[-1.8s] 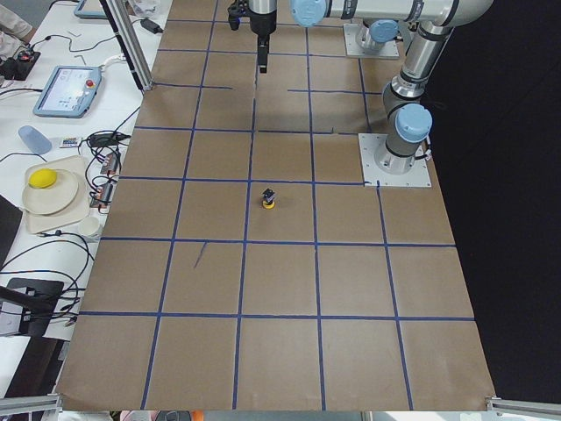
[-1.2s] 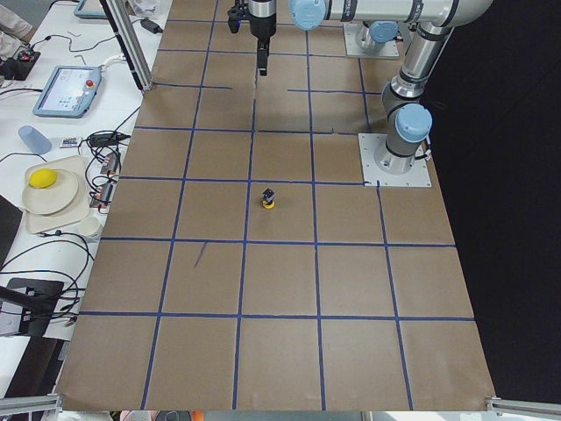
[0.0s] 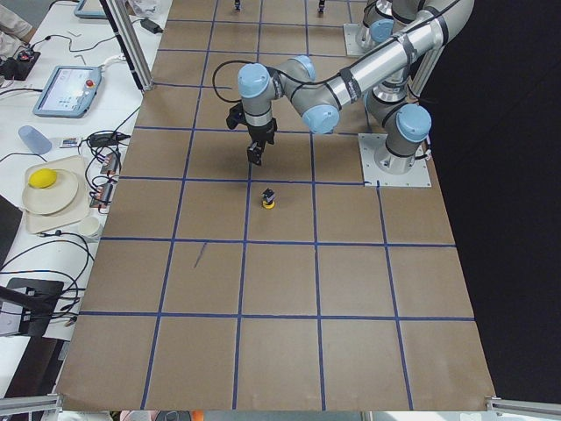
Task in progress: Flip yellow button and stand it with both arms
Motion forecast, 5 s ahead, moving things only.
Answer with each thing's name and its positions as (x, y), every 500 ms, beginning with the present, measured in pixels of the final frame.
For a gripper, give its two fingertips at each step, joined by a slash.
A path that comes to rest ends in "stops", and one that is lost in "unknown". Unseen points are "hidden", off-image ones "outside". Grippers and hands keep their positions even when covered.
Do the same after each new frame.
yellow button with black body: (268, 198) (268, 198) (268, 198) (268, 198) (268, 198) (268, 195) (266, 183) (266, 149) (266, 102) hidden hidden
robot's left gripper: (260, 165)/(271, 146) (263, 188)/(275, 168) (263, 198)/(276, 180) (260, 203)/(275, 185) (262, 204)/(276, 188) (265, 202)/(273, 193) (263, 189)/(270, 181) (263, 147)/(269, 139) (265, 101)/(270, 92) (263, 59)/(266, 48) (264, 23)/(265, 11)

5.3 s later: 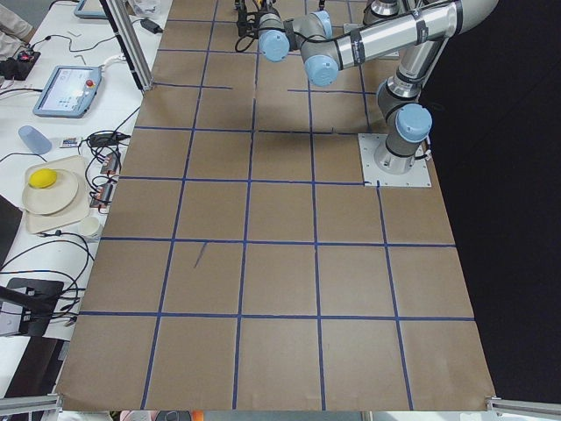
robot's left gripper: (263, 12)/outside (261, 7)/outside (261, 5)/outside (261, 4)/outside (261, 3)/outside (262, 2)/outside (263, 8)/outside (263, 20)/outside (264, 56)/(262, 30) (265, 91)/(265, 67) (264, 88)/(269, 70)
robot's right gripper: (251, 1)/(273, 4) outside/(272, 1) outside/(271, 3) outside outside/(269, 1) outside/(265, 0) outside outside outside (247, 6)/(254, 8) (256, 10)/(259, 9)

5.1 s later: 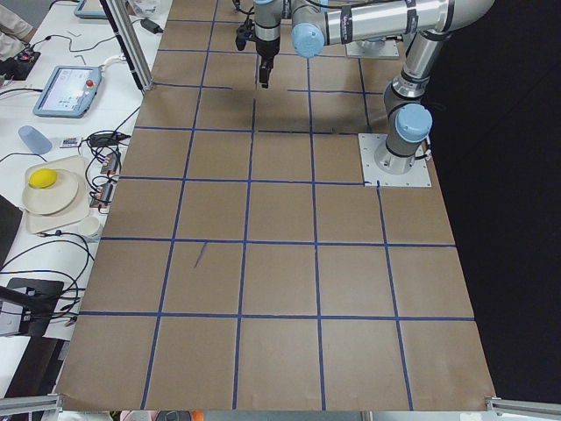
robot's left gripper: (263, 84)/(268, 67) (255, 76)/(260, 60) (254, 77)/(255, 59) stops
robot's right gripper: (257, 9)/(260, 8) (260, 6)/(259, 4) (266, 3)/(263, 0) outside (274, 0)/outside (276, 2)/outside (278, 3)/(272, 2) (279, 2)/(273, 0) (278, 6)/(272, 4) (278, 6)/(272, 4) (281, 3)/outside

